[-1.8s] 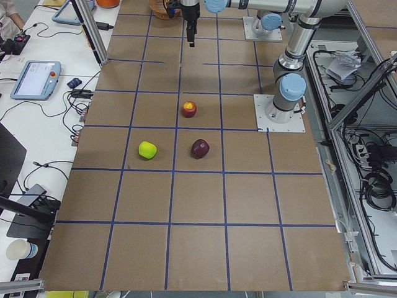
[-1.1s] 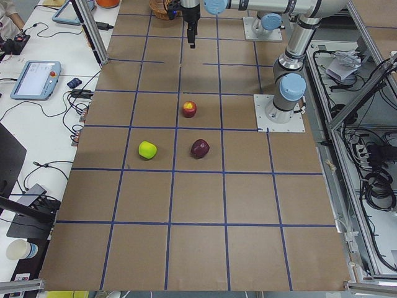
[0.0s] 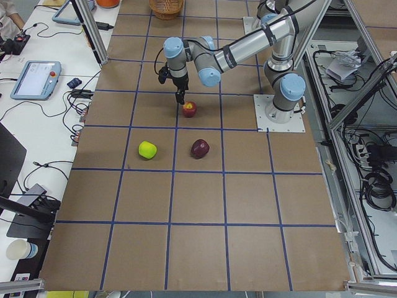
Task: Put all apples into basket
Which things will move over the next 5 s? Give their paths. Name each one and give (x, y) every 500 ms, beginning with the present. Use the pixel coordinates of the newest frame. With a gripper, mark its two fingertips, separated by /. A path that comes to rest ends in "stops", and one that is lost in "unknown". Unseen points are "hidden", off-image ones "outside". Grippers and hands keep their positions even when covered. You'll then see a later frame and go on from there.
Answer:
red-yellow apple: (189, 109) (188, 109) (188, 109) (187, 87) (191, 57) (190, 56) (189, 53) (189, 48) hidden hidden (190, 53)
robot's left gripper: (183, 103)/(187, 90) (187, 113)/(190, 99) (187, 115)/(189, 103) (185, 93)/(187, 82) (191, 61)/(191, 51) (193, 58)/(193, 48) (189, 56)/(190, 45) (179, 58)/(181, 46) (179, 90)/(182, 76) (189, 126)/(193, 110) (194, 141)/(194, 125)
robot's right gripper: outside outside outside outside outside outside outside outside (189, 4)/outside (181, 23)/(186, 16) (179, 42)/(185, 35)

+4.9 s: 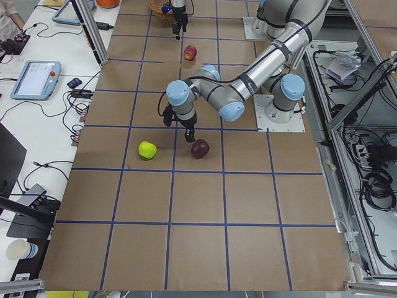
red-yellow apple: (190, 53) (190, 53) (190, 53) (190, 52) (189, 50) hidden hidden hidden hidden (169, 2) (169, 2)
dark red apple: (200, 148) (200, 148) (200, 149) (201, 149) (202, 148) (198, 127) (190, 95) (183, 63) (181, 58) (180, 56) hidden
robot's left gripper: (193, 140)/(195, 123) (199, 150)/(193, 135) (203, 156)/(195, 143) (204, 157)/(197, 144) (202, 152)/(198, 140) (185, 111)/(186, 100) (180, 78)/(181, 67) (180, 66)/(182, 56) (181, 61)/(183, 50) (177, 66)/(179, 54) (167, 97)/(171, 84)
robot's right gripper: (178, 39)/(185, 33) (181, 49)/(188, 42) (184, 55)/(191, 48) (189, 57)/(195, 50) (187, 52)/(192, 47) (174, 23)/(179, 18) outside (168, 1)/outside (169, 4)/outside (169, 2)/outside (167, 0)/outside

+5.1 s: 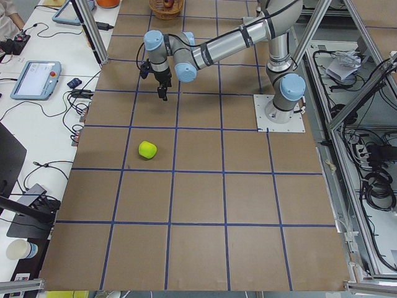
dark red apple: hidden hidden hidden hidden (180, 55) (179, 51) (175, 38) hidden hidden hidden hidden
green apple: (147, 150) (147, 150) (147, 150) (147, 150) (147, 149) (149, 141) (153, 117) (164, 77) (171, 65) (177, 57) (179, 55)
robot's left gripper: (166, 100)/(170, 88) (154, 125)/(162, 111) (148, 148)/(157, 133) (144, 155)/(152, 139) (142, 158)/(150, 142) (144, 151)/(151, 138) (150, 121)/(156, 109) (161, 86)/(164, 74) (169, 57)/(169, 48) (177, 59)/(177, 51) (177, 60)/(177, 49)
robot's right gripper: (167, 3)/outside (172, 27)/(176, 20) (173, 47)/(175, 39) (176, 55)/(177, 47) (179, 58)/(180, 51) (183, 60)/(183, 52) (177, 41)/(178, 34) outside outside outside outside

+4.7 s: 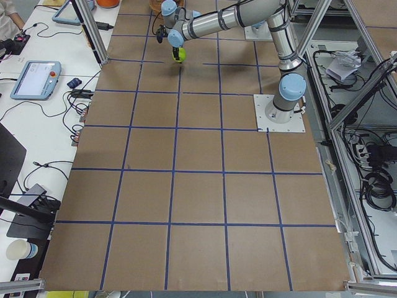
green apple: (179, 55) (178, 55) (178, 56) (178, 57) (178, 57) (178, 57) (178, 57) (178, 59) (174, 51) (167, 38) hidden
robot's left gripper: (178, 60)/(178, 52) (175, 58)/(175, 47) (171, 53)/(173, 41) (176, 50)/(180, 38) (181, 45)/(185, 33) stops
robot's right gripper: outside outside outside (168, 12)/(173, 5) (170, 38)/(179, 32) (172, 55)/(181, 49) (174, 60)/(182, 53) (175, 66)/(182, 59) (174, 65)/(180, 59) (165, 50)/(171, 45) (163, 12)/(168, 6)

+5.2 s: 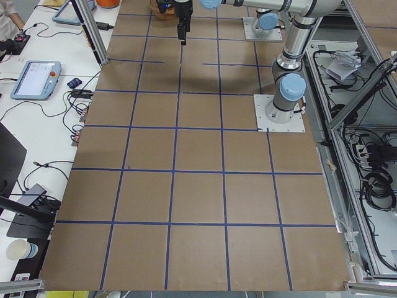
robot's right gripper: (165, 3)/outside (169, 0)/outside (167, 4)/outside outside outside outside outside outside outside stops

